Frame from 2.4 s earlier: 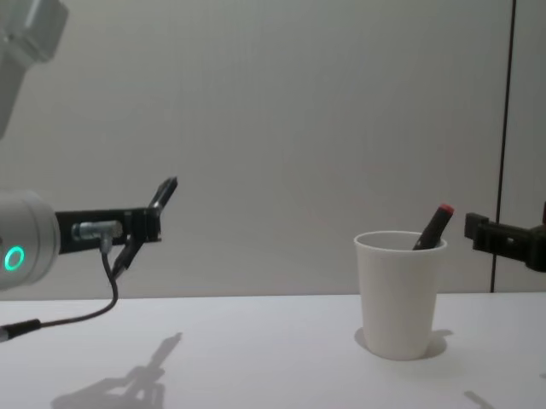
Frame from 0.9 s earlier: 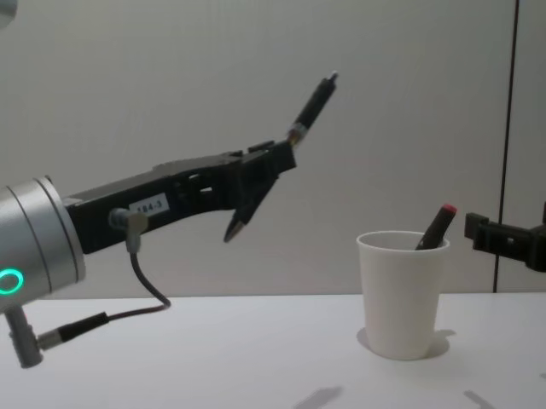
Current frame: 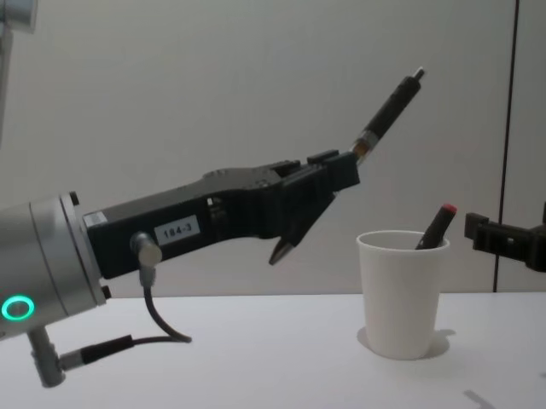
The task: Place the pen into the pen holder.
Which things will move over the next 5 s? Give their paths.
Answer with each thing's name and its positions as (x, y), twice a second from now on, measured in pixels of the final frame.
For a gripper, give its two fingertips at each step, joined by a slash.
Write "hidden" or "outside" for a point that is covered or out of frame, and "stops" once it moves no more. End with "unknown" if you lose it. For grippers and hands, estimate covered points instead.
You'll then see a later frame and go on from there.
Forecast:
black retractable pen: (346, 166) (340, 186) (339, 199) (340, 204) stops
left gripper: (349, 170)/(329, 165) (343, 190)/(325, 183) (343, 204)/(325, 196) (344, 208)/(325, 201) stops
right gripper: (473, 227)/(544, 214) (473, 227)/(544, 214) (473, 227)/(544, 214) (459, 216)/(536, 206) (443, 191)/(515, 186) (444, 176)/(509, 183) (432, 161)/(488, 186) (415, 145)/(463, 189) (379, 145)/(427, 196) (346, 154)/(399, 202) (333, 154)/(386, 202)

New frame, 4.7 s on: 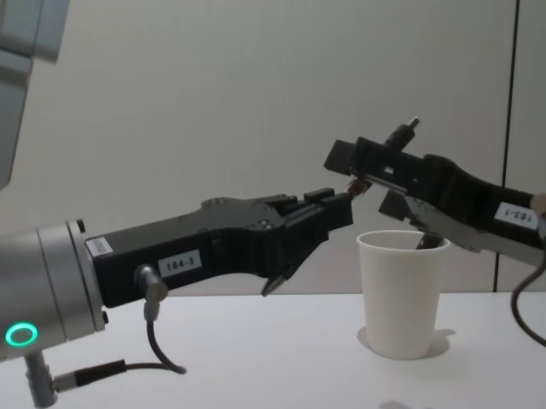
black retractable pen: (340, 206) (340, 206) (340, 206) (340, 206) (340, 206) (346, 209) (352, 212) (355, 212) (392, 203) (448, 169) (469, 123)
left gripper: (344, 210)/(325, 203) (344, 210)/(325, 203) (344, 210)/(325, 203) (344, 210)/(325, 203) (344, 210)/(325, 203) (353, 212)/(322, 201) (362, 214)/(318, 200) (373, 220)/(306, 197) stops
right gripper: (337, 157)/(391, 204) (330, 152)/(383, 201) (324, 147)/(376, 197) (330, 151)/(368, 188) (340, 158)/(359, 177) (343, 160)/(358, 176) (346, 161)/(358, 175) (347, 162)/(358, 175) (383, 156)/(394, 169) (437, 128)/(449, 138) (456, 88)/(469, 94)

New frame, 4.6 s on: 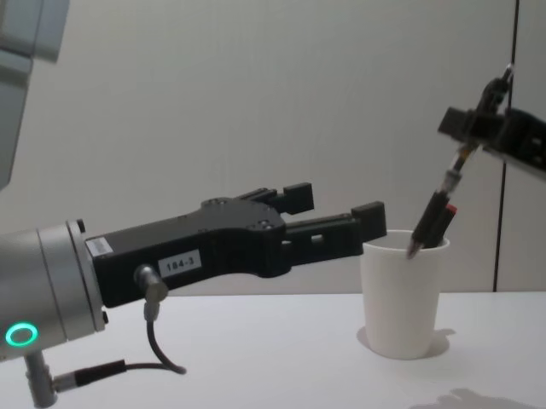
black retractable pen: (460, 161) (471, 114) (474, 89) (463, 110) (438, 166) (417, 228) (414, 261) (413, 274) stops
left gripper: (375, 221)/(303, 197) (375, 221)/(303, 197) (375, 221)/(303, 197) (375, 221)/(303, 197) (375, 221)/(303, 197) (375, 221)/(303, 197) (375, 221)/(303, 197) (375, 221)/(303, 197) (372, 221)/(299, 198) (359, 223)/(284, 201) (336, 224)/(259, 200)
right gripper: (449, 122)/(461, 130) (457, 79)/(471, 85) (457, 60)/(473, 62) (445, 80)/(463, 78) (423, 129)/(441, 127) (397, 159)/(419, 158) (377, 169)/(426, 163) (372, 158)/(438, 152) (384, 151)/(456, 146) (414, 177)/(488, 169) (446, 204)/(521, 193)

